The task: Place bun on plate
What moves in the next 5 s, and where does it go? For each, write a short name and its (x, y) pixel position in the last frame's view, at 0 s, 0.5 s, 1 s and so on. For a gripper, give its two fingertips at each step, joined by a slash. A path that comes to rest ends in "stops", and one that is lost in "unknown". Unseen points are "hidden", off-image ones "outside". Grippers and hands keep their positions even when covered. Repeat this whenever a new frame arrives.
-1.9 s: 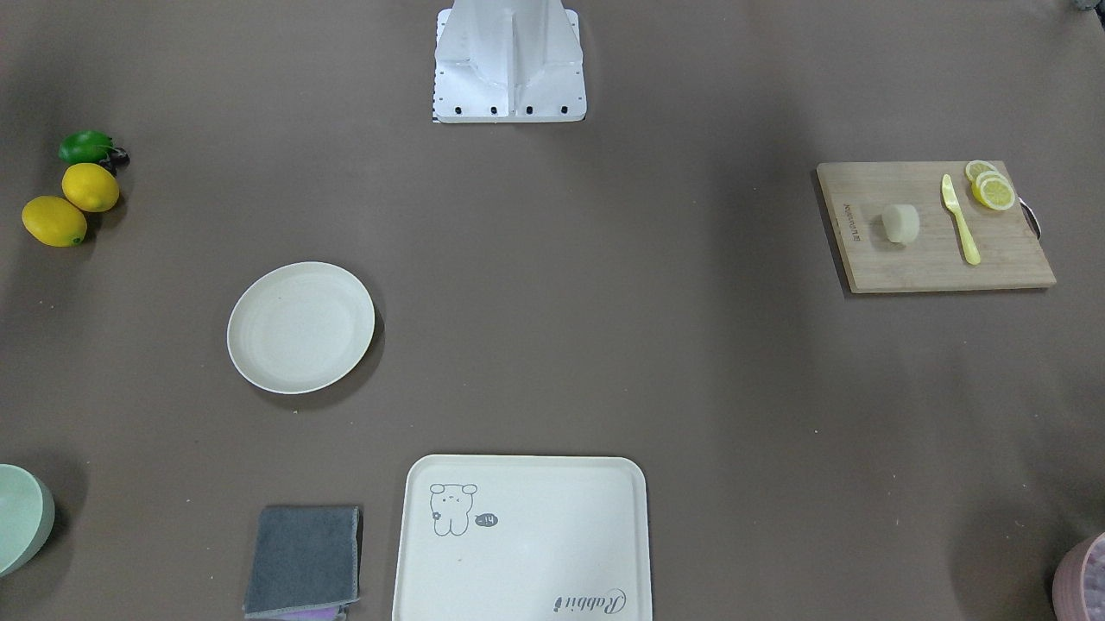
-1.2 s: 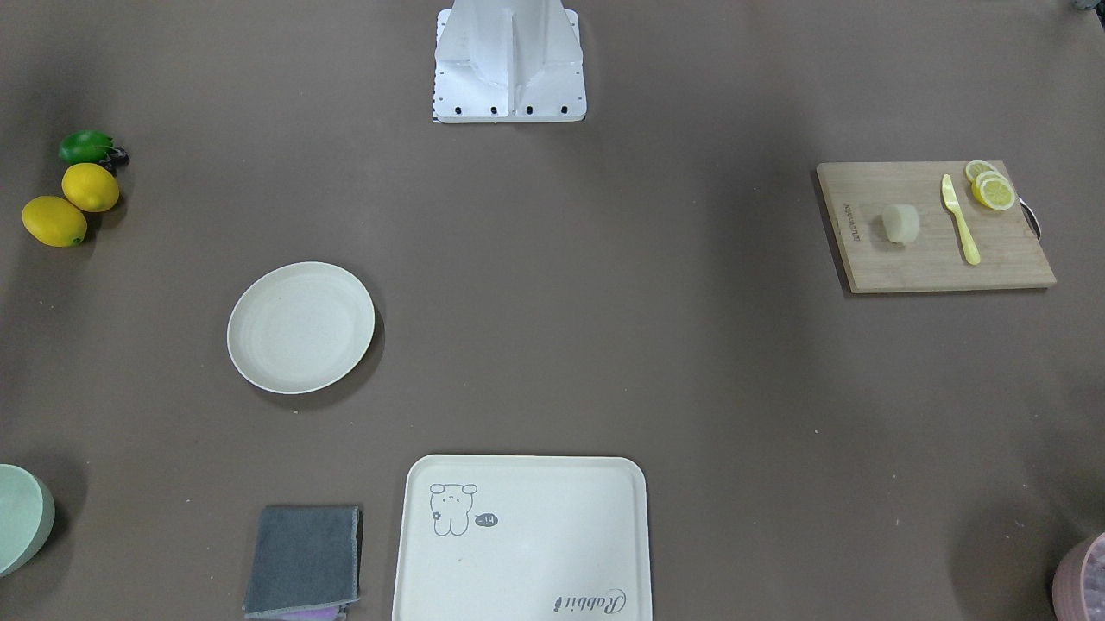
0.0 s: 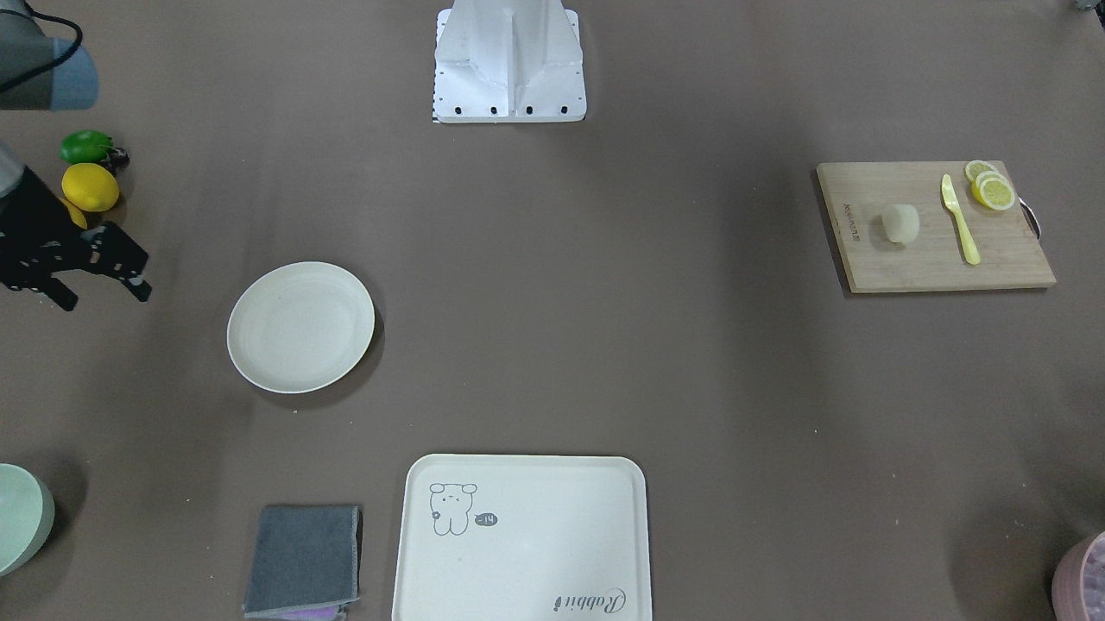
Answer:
round cream plate: (300, 328) (300, 328) (301, 328) (312, 326) (333, 321) (408, 303) (482, 285) (546, 269) stops
robot's left gripper: outside outside outside outside outside outside outside outside outside/(1096, 233) (1026, 245)/(970, 233) (960, 240)/(906, 231)
robot's right gripper: (139, 296)/(68, 306) (232, 317)/(170, 325) (245, 331)/(199, 337) (253, 331)/(243, 332) (265, 321)/(262, 322) (349, 291)/(346, 292) (462, 255)/(460, 255) (488, 256)/(483, 256) (469, 254)/(416, 253) (317, 263)/(244, 263) (141, 246)/(58, 252)

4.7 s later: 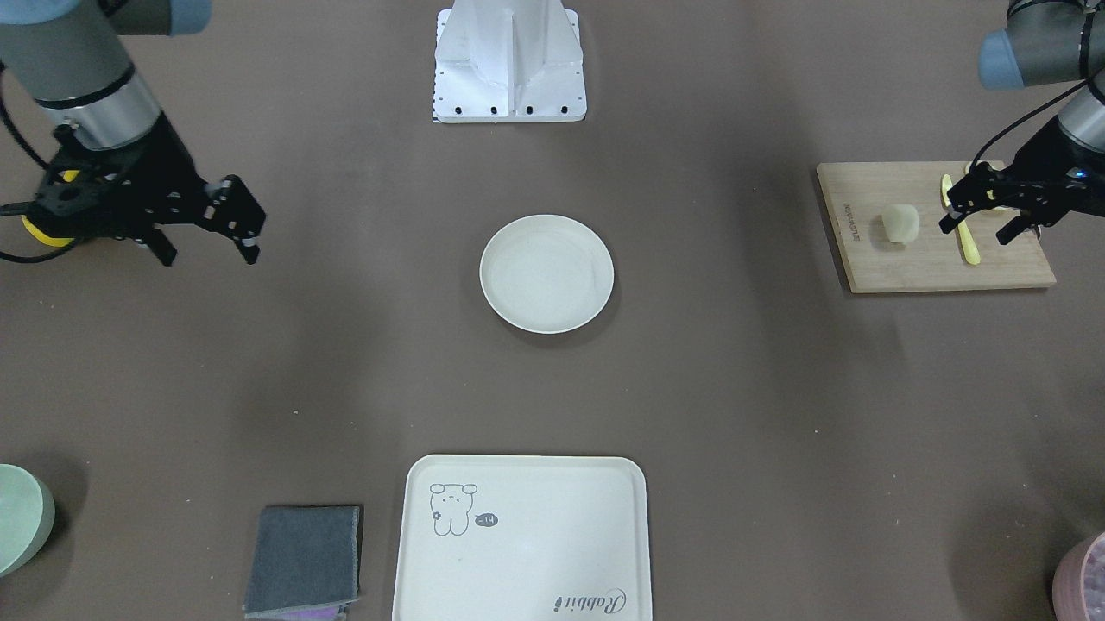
pale bun: (900, 223) (900, 223) (893, 222) (883, 222) (872, 221) (804, 231) (699, 248) (593, 266) (549, 273) stops
robot's left gripper: (996, 241)/(943, 231) (950, 240)/(896, 231) (927, 241)/(880, 232) (912, 236)/(892, 232) (892, 232)/(876, 228) (798, 264)/(781, 260) (630, 272)/(613, 270) (564, 285)/(546, 284) (561, 282)/(533, 280) (574, 274)/(516, 268) (695, 279)/(630, 275)
robot's right gripper: (251, 259)/(173, 261) (118, 243)/(34, 250) (107, 243)/(23, 250) (108, 244)/(24, 251) (109, 243)/(24, 250) (102, 241)/(18, 248) (78, 236)/outside outside outside outside outside

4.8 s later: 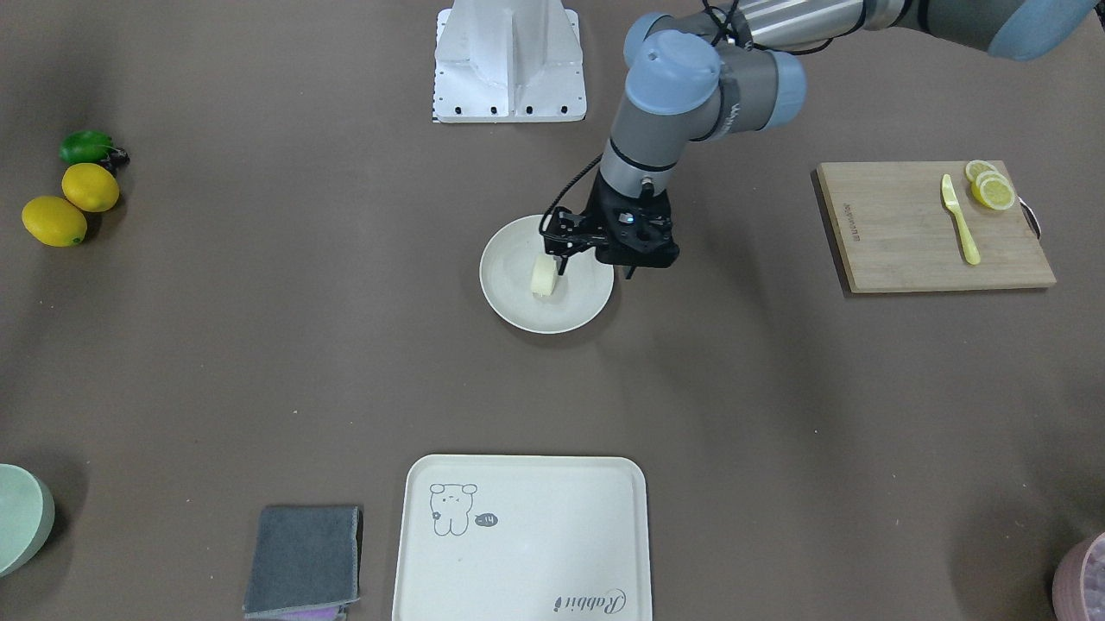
robot's left gripper: (626, 277)/(565, 272) (842, 286)/(766, 281) outside/(1080, 256) outside outside outside outside outside outside stops

